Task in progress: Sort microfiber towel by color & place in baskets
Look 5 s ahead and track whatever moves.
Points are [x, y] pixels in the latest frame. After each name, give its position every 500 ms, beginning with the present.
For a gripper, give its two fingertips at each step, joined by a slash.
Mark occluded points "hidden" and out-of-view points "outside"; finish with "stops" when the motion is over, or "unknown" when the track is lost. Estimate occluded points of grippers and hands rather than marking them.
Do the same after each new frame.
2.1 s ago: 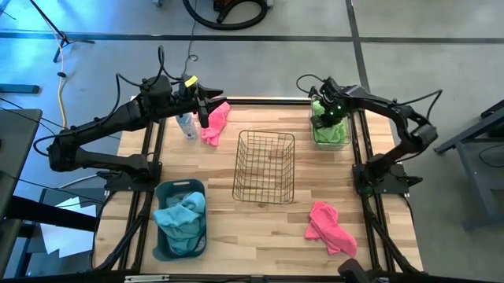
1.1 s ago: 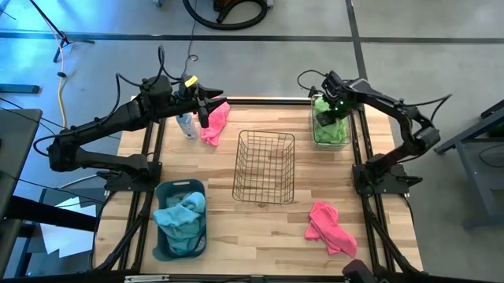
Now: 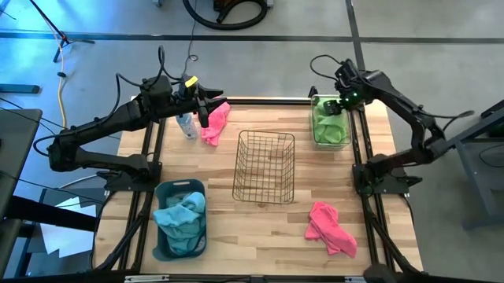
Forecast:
robot's left gripper: [223, 92]/[226, 98] [223, 92]/[226, 98] [224, 94]/[227, 99] [224, 95]/[227, 101] [224, 95]/[227, 100] [224, 95]/[227, 100] [224, 94]/[227, 100] [224, 96]/[227, 102] [223, 100]/[226, 107] [228, 109]/[230, 116] [239, 120]/[242, 127]
robot's right gripper: [333, 112]/[344, 110] [332, 112]/[342, 110] [338, 104]/[338, 104] [331, 121]/[331, 121] [330, 131]/[330, 131] [328, 118]/[328, 118] [317, 94]/[319, 91] [295, 114]/[300, 106] [278, 111]/[283, 101] [287, 123]/[292, 114] [298, 113]/[301, 102]

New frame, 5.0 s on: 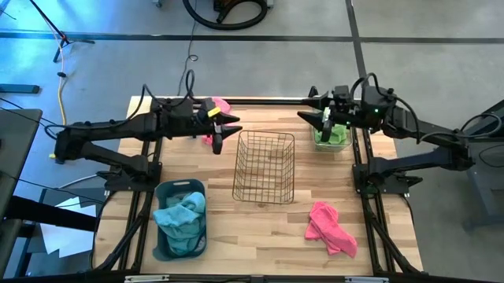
pink microfiber towel: [213, 122] [213, 122] [213, 122] [213, 122] [213, 122] [213, 122] [213, 122] [213, 122] [212, 124] [218, 96] [229, 79]
robot's left gripper: [239, 120]/[242, 127] [234, 98]/[239, 104] [226, 104]/[231, 110] [220, 109]/[228, 118] [216, 112]/[224, 120] [217, 112]/[225, 121] [215, 116]/[225, 123] [214, 117]/[225, 122] [218, 123]/[220, 124] [218, 98]/[218, 98] [227, 77]/[227, 77]
robot's right gripper: [298, 113]/[301, 102] [297, 114]/[301, 103] [297, 113]/[301, 102] [290, 118]/[295, 108] [290, 120]/[295, 111] stops

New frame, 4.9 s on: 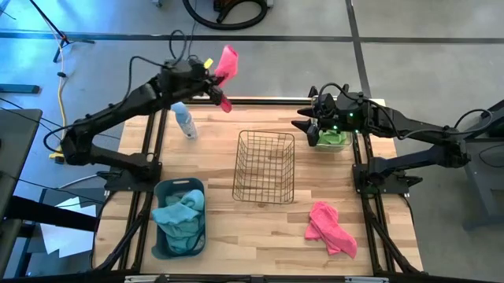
pink microfiber towel: [225, 76] [238, 92] [232, 112] [229, 121] [230, 121] [246, 135] [265, 154] [266, 162] [262, 165] stops
robot's left gripper: [222, 78]/[222, 78] [234, 99]/[234, 99] [222, 117]/[222, 118] [216, 128]/[216, 128] [219, 130]/[219, 130] [257, 139]/[257, 139] [273, 159]/[273, 159] [262, 163]/[262, 163] [263, 158]/[264, 162] [260, 151]/[262, 162] [243, 116]/[244, 130]
robot's right gripper: [292, 123]/[297, 113] [290, 118]/[295, 108] [288, 120]/[288, 108] [291, 127]/[290, 114] [291, 131]/[290, 117] [305, 121]/[304, 106] [307, 123]/[307, 108] [306, 127]/[306, 112] stops

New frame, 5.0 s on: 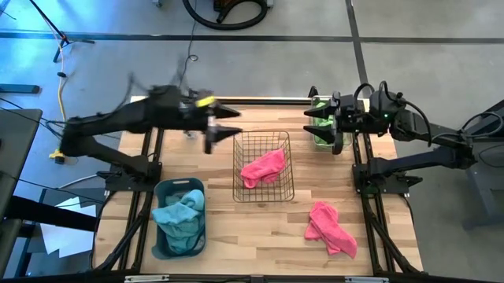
pink microfiber towel: [329, 230] [329, 230] [329, 230] [329, 230] [329, 230] [329, 230] [331, 230] [332, 229] [319, 227] [303, 226] [282, 187]
robot's left gripper: [243, 116]/[244, 130] [212, 119]/[210, 134] [203, 120]/[201, 135] [203, 117]/[201, 131] stops
robot's right gripper: [304, 127]/[304, 114] [299, 136]/[298, 124] [293, 139]/[292, 127] [299, 159]/[295, 153] [322, 218]/[327, 212] [332, 228]/[341, 219] [329, 238]/[337, 228] [332, 237]/[337, 230] [350, 231]/[350, 230] [326, 227]/[326, 227] [286, 180]/[286, 180]

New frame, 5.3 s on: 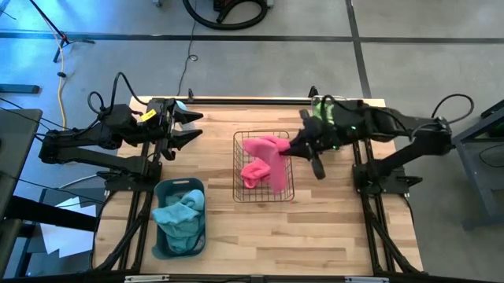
pink microfiber towel: [269, 159] [260, 160] [264, 164] stops
robot's left gripper: [203, 116]/[203, 130] [199, 109]/[197, 123] [199, 109]/[197, 123] [199, 109]/[197, 123] [199, 109]/[197, 123] [199, 109]/[197, 124] [198, 106]/[198, 120] [197, 103]/[198, 116] [205, 116]/[204, 129] [192, 130]/[191, 135] [184, 137]/[184, 137]
robot's right gripper: [282, 154]/[282, 154] [264, 154]/[264, 154] [262, 164]/[262, 164] [261, 167]/[261, 167] [262, 175]/[261, 168] [268, 167]/[266, 154] [283, 153]/[282, 150] [312, 146]/[312, 146] [310, 136]/[310, 136] [304, 135]/[304, 135] [305, 131]/[304, 131]

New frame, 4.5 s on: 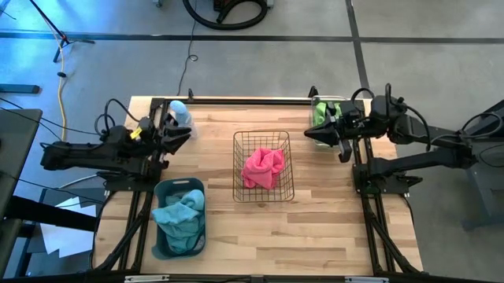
robot's left gripper: [192, 130]/[191, 135] [184, 137]/[184, 137] [187, 140]/[187, 140] [185, 139]/[185, 139] [180, 138]/[180, 138] [181, 140]/[181, 140] [190, 143]/[190, 143] [198, 151]/[198, 151] stops
robot's right gripper: [304, 135]/[304, 135] [305, 131]/[304, 131] [304, 131]/[304, 131] [304, 131]/[304, 131] [310, 131]/[310, 130] [319, 131]/[319, 131] [338, 138]/[338, 138] [347, 137]/[347, 137] [346, 136]/[346, 136] [329, 152]/[329, 151] [339, 157]/[339, 157]

